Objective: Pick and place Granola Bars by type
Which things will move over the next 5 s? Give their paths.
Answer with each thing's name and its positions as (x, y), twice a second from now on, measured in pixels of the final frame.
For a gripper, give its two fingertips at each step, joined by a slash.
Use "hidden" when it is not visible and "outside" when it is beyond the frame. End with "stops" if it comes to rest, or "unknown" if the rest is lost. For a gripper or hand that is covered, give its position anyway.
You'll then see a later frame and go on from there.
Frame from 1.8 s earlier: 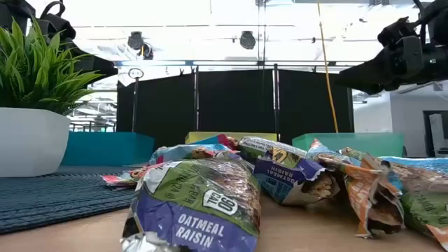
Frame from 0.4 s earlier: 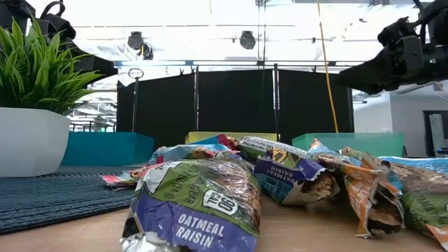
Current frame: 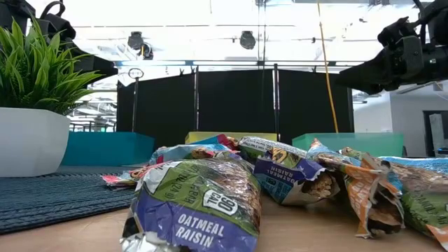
robot's right gripper: (340, 83)/(336, 87) (340, 84)/(336, 87) (340, 84)/(336, 87) (340, 84)/(336, 87) (340, 83)/(336, 87) (340, 84)/(336, 87) (340, 84)/(336, 87) (338, 67)/(335, 78) (334, 67)/(336, 77) (326, 46)/(322, 59) (300, 87)/(293, 95)

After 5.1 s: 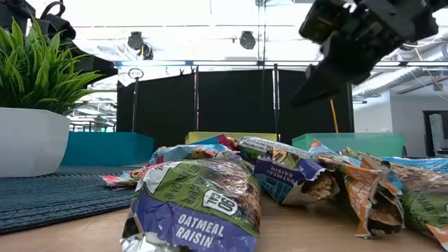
green granola bar with orange ends: (286, 157) (286, 157) (286, 157) (287, 157) (289, 156) (295, 105) (299, 82) (280, 66) (270, 46) (237, 57) (234, 57)
robot's left gripper: (118, 72)/(115, 67) (118, 72)/(115, 68) (118, 72)/(115, 68) (118, 72)/(115, 67) (118, 72)/(115, 67) (118, 72)/(115, 67) (118, 72)/(115, 67) (119, 64)/(116, 59) (119, 55)/(116, 49) (142, 57)/(142, 50) (209, 45)/(215, 34)
robot's right gripper: (297, 96)/(291, 104) (290, 132)/(283, 142) (287, 147)/(284, 150) (293, 152)/(290, 155) (296, 156)/(296, 156) (293, 87)/(293, 87) (306, 84)/(306, 84) (279, 53)/(279, 53) (271, 41)/(271, 41) (237, 54)/(237, 54) (235, 53)/(235, 53)

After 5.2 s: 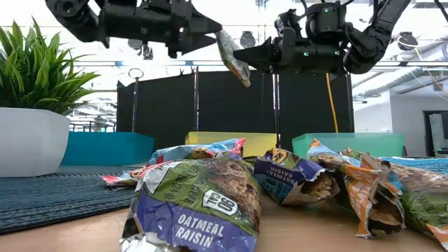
green granola bar with orange ends: (232, 57) (233, 57) (233, 58) (222, 59) (173, 72) (122, 86) (106, 96) (89, 119) (83, 137) (83, 138) hidden
robot's left gripper: (218, 40)/(224, 28) (220, 37)/(226, 27) (224, 32)/(224, 31) (218, 34)/(218, 33) (167, 48)/(167, 48) (115, 65)/(116, 65) (99, 71)/(100, 71) (97, 106)/(97, 106) (92, 123)/(95, 123) (91, 122)/(96, 123) (88, 119)/(95, 121)
robot's right gripper: (235, 52)/(235, 52) (235, 52)/(235, 52) (235, 52)/(235, 52) (237, 56)/(237, 60) (286, 53)/(281, 61) (311, 57)/(308, 65) (314, 56)/(310, 64) (314, 54)/(310, 61) (314, 58)/(310, 65) stops

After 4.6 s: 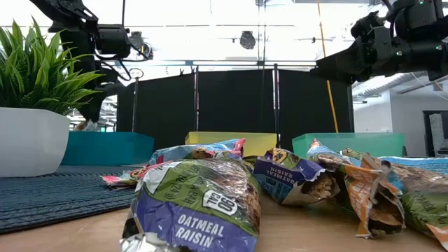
green granola bar with orange ends: (413, 190) (413, 190) (413, 190) (413, 190) (413, 190) (413, 190) (413, 190) (412, 186) (410, 182) stops
robot's left gripper: (90, 121)/(95, 122) (86, 118)/(96, 121) (93, 117)/(111, 120) (163, 52)/(165, 38) (149, 53)/(141, 32) stops
robot's right gripper: (314, 58)/(310, 65) (314, 58)/(310, 65) (314, 58)/(310, 65) (314, 64)/(311, 71) (334, 66)/(321, 79) (366, 71)/(340, 81) (404, 149)/(362, 147) (397, 179)/(354, 169) (370, 166)/(352, 162) outside/(434, 153) outside

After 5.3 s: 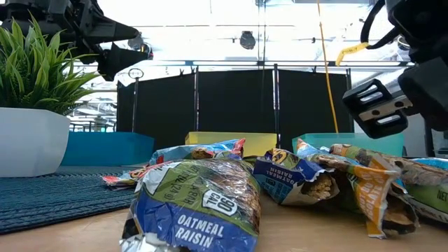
blue and orange granola bar: (421, 168) hidden hidden hidden hidden (319, 133) (294, 93) (267, 57) (256, 42) (253, 35) (253, 36)
robot's left gripper: (149, 54)/(141, 34) (149, 54)/(141, 34) (149, 55)/(141, 34) (149, 58)/(141, 38) (148, 63)/(140, 45) (148, 64)/(140, 45) (149, 62)/(140, 44) (149, 64)/(146, 47) (156, 67)/(157, 48) (209, 50)/(216, 29) (243, 39)/(252, 12)
robot's right gripper: outside (397, 173)/(397, 173) (316, 152)/(316, 152) (312, 141)/(303, 138) (311, 161)/(301, 157) (306, 160)/(306, 159) (279, 114)/(279, 114) (248, 66)/(248, 66) (241, 45)/(241, 45) (241, 33)/(241, 33) (247, 33)/(247, 33)

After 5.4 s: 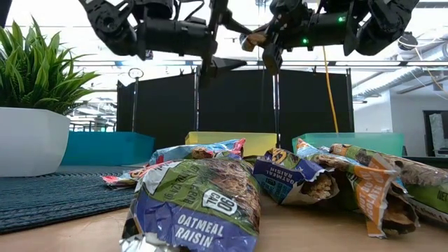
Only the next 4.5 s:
blue and orange granola bar: (255, 39) (255, 39) (257, 39) (256, 43) (254, 47) (248, 50) (223, 50) (195, 54) (164, 62) (134, 70)
robot's left gripper: (247, 61)/(256, 34) (252, 51)/(257, 20) (253, 45)/(256, 26) (255, 37)/(255, 36) (256, 36)/(256, 35) (250, 40)/(250, 39) (227, 36)/(227, 36) (203, 39)/(203, 39) (169, 55)/(169, 54) (130, 62)/(130, 61)
robot's right gripper: (247, 34)/(247, 34) (248, 35)/(248, 35) (247, 36)/(247, 36) (247, 42)/(247, 41) (249, 49)/(256, 39) (258, 48)/(269, 35) (289, 45)/(298, 40) (312, 48)/(313, 53) (320, 50)/(315, 59) (332, 46)/(325, 57)

